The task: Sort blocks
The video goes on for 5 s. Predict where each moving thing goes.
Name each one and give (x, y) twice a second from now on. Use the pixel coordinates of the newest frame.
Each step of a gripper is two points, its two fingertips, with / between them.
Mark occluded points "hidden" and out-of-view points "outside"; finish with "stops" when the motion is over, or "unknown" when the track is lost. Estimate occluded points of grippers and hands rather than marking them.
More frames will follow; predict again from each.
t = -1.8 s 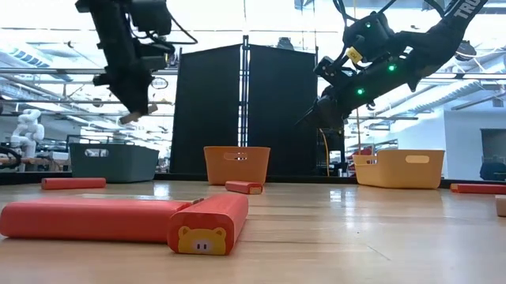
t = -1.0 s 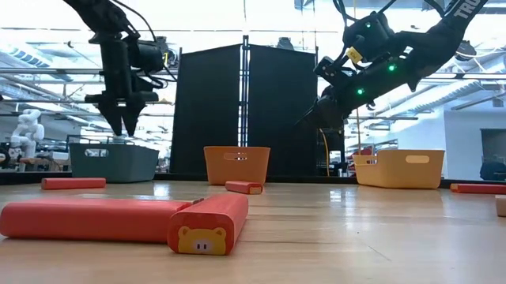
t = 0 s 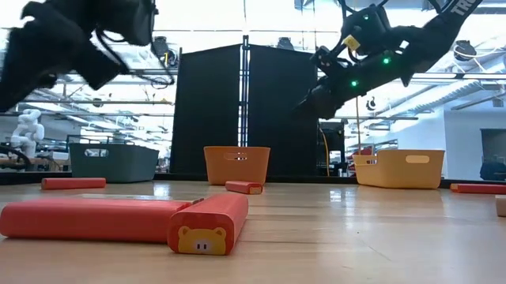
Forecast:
robot's left gripper: outside/(2, 100) outside outside outside outside outside outside outside outside outside (138, 131)/(139, 131)

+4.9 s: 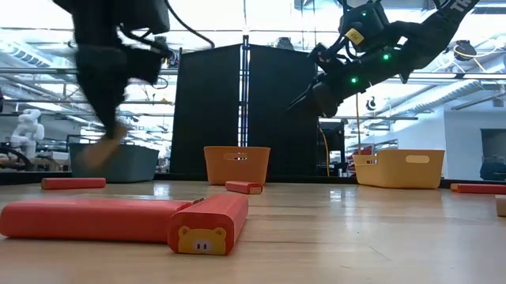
brown wooden block: (104, 147) (112, 139) (120, 132) (116, 136) hidden hidden hidden hidden hidden hidden hidden
brown wooden block: (503, 206) (503, 206) (503, 206) (503, 206) (503, 206) (503, 206) (503, 206) (503, 206) (503, 206) (503, 206) (434, 156)
robot's left gripper: (108, 141)/(107, 140) (139, 128)/(141, 129) (155, 107)/(158, 107) (117, 136)/(120, 137) (146, 119)/(153, 120) (228, 71)/(219, 66) (233, 73)/(223, 72) (226, 32)/(213, 33) (224, 39)/(212, 39) stops
robot's right gripper: (285, 113)/(290, 106) (292, 114)/(299, 104) (301, 118)/(310, 111) (299, 116)/(308, 110) (293, 110)/(302, 107) (293, 79)/(298, 87) (386, 71)/(404, 92) (459, 104)/(457, 130) outside outside (500, 187)/(495, 188)

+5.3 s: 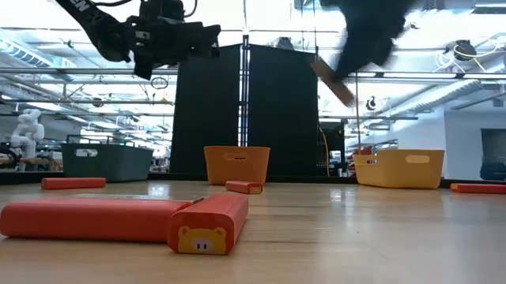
brown wooden block: (332, 81) (297, 49) (262, 17) (261, 20) (261, 24) (262, 27) (265, 35) (264, 38) (262, 35) (262, 34) (263, 39)
robot's left gripper: (218, 30)/(202, 27) (243, 19)/(227, 13) (238, 11)/(221, 6) (261, 20)/(253, 14) (260, 20)/(250, 14) (267, 39)/(256, 34) (263, 20)/(250, 14) (266, 17)/(257, 12) (266, 21)/(260, 16) (265, 19)/(262, 16) (265, 22)/(263, 21)
robot's right gripper: (330, 81)/(332, 85) (271, 13)/(272, 17) (261, 12)/(262, 17) (260, 19)/(262, 22) (260, 24)/(261, 27) (261, 27)/(262, 29) (265, 38)/(266, 40) (263, 40)/(265, 41) (260, 36)/(262, 38) (259, 35)/(261, 36) (263, 37)/(266, 39)

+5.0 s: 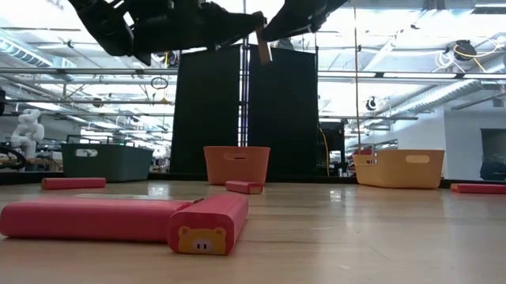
brown wooden block: (263, 39) (248, 84) (201, 106) (152, 129) (120, 143) hidden hidden hidden hidden hidden hidden
robot's left gripper: (265, 22)/(263, 21) (253, 70)/(254, 71) (235, 116)/(237, 117) (148, 124)/(152, 126) (124, 141)/(129, 145) (123, 133)/(133, 139) (138, 125)/(143, 119) (162, 148)/(157, 143) (176, 110)/(146, 89) (144, 170)/(99, 168) (161, 181)/(110, 180)
robot's right gripper: (263, 37)/(266, 39) (295, 17)/(297, 22) (298, 36)/(299, 40) (301, 59)/(299, 59) (312, 86)/(310, 83) (318, 92)/(316, 89) (303, 79)/(302, 78) (303, 81)/(301, 78) (303, 83)/(305, 82) (298, 60)/(301, 67) (297, 55)/(298, 62)

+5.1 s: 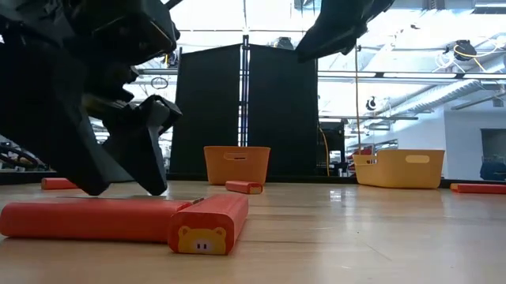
brown wooden block: (136, 205) (150, 202) (147, 201) (144, 200) (145, 199) (155, 179) (167, 149) hidden hidden hidden hidden
robot's left gripper: (160, 190)/(108, 190) (159, 200)/(123, 212) (167, 159)/(142, 165) (164, 168)/(129, 178) (150, 196)/(120, 204) (156, 194)/(143, 198) (172, 123)/(168, 126) (137, 112)/(141, 115) (118, 143)/(124, 145) (110, 137)/(121, 141) (166, 85)/(168, 70)
robot's right gripper: (296, 54)/(298, 61) (294, 52)/(295, 58) (294, 52)/(296, 58) (294, 52)/(296, 59) (295, 53)/(296, 59) (295, 53)/(296, 59) (299, 57)/(299, 62) (293, 51)/(294, 56) stops

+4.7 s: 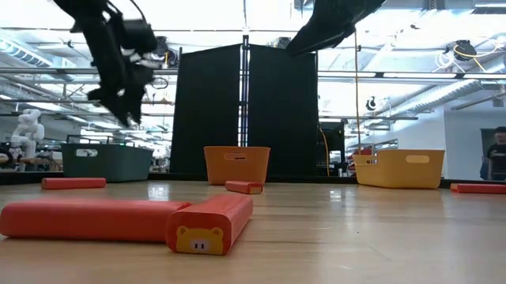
red block: (96, 219) (96, 219) (96, 219) (96, 219) (96, 219) (102, 219) (140, 169) (192, 100) (218, 96) (228, 132) (230, 140)
robot's left gripper: (125, 128)/(137, 127) (184, 43)/(176, 19) (185, 119)/(151, 95) (160, 127)/(109, 104) (149, 184)/(94, 177) (132, 210)/(70, 218) (132, 227)/(96, 237) (200, 97)/(196, 94) (211, 99)/(215, 98) (226, 135)/(231, 133) (229, 141)/(238, 139)
robot's right gripper: (288, 51)/(289, 55) (296, 60)/(298, 65) (301, 62)/(303, 68) (301, 63)/(303, 68) (298, 61)/(299, 66) (294, 61)/(295, 65) (302, 69)/(303, 73) (310, 76)/(308, 77) (310, 91)/(310, 86) (293, 100)/(294, 93) (294, 96)/(297, 89)

